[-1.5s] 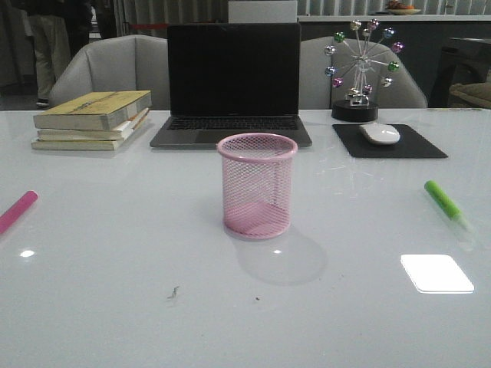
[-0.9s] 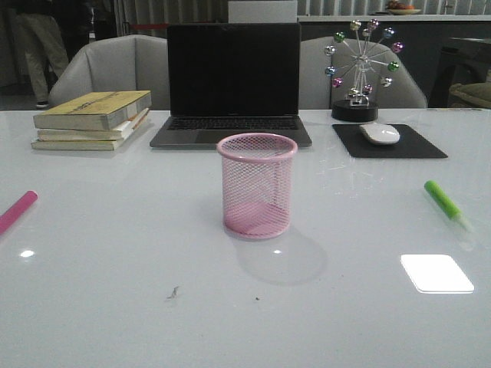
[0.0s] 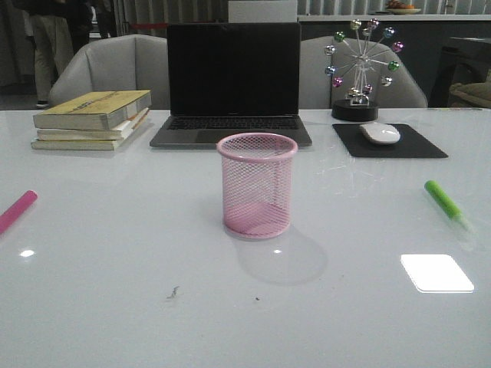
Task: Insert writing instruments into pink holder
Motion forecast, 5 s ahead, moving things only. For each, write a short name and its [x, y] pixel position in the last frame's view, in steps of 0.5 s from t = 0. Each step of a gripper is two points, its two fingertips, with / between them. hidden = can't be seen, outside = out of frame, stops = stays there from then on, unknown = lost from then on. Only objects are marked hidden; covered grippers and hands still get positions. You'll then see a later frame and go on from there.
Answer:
green highlighter pen: [450, 208] [450, 208] [450, 208] [450, 208] [450, 208] [450, 208] [450, 208] [450, 208] [450, 208] [441, 188] [415, 146]
robot's right gripper: outside outside outside outside outside [488, 129]/outside [443, 179]/[485, 181] [436, 210]/[477, 212] [433, 216]/[473, 218] [439, 219]/[463, 220] [420, 194]/[442, 196]

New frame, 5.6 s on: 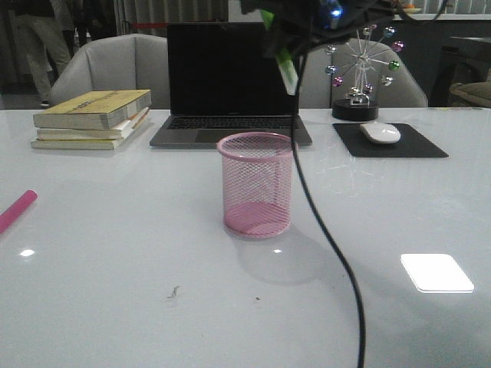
green highlighter pen: [278, 46] [262, 75] [256, 118] [250, 161] [249, 169] stops
robot's left gripper: outside outside outside outside outside outside outside outside outside outside/[2, 115] outside/[15, 181]
robot's right gripper: [266, 50]/[286, 52] [250, 80]/[270, 80] [247, 102]/[267, 102] [240, 124]/[267, 123] [289, 58]/[321, 58] [453, 26]/outside outside outside outside stops

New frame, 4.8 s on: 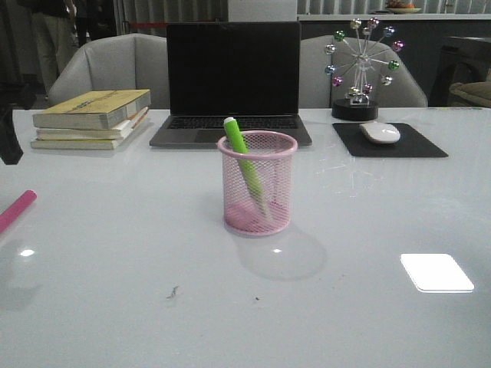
pink highlighter pen: [9, 217] [9, 217] [8, 216] [11, 199] [48, 133] [106, 83] [193, 56] [255, 57] [277, 96] [269, 144] [265, 170]
robot's left gripper: outside/[11, 155] outside/[18, 208] outside/[22, 218] outside/[16, 220] [43, 185]/[58, 186] [116, 53]/[130, 52] [222, 10]/[238, 8] [277, 68]/[294, 67] [281, 71]/[300, 70] [269, 58]/[303, 59] outside

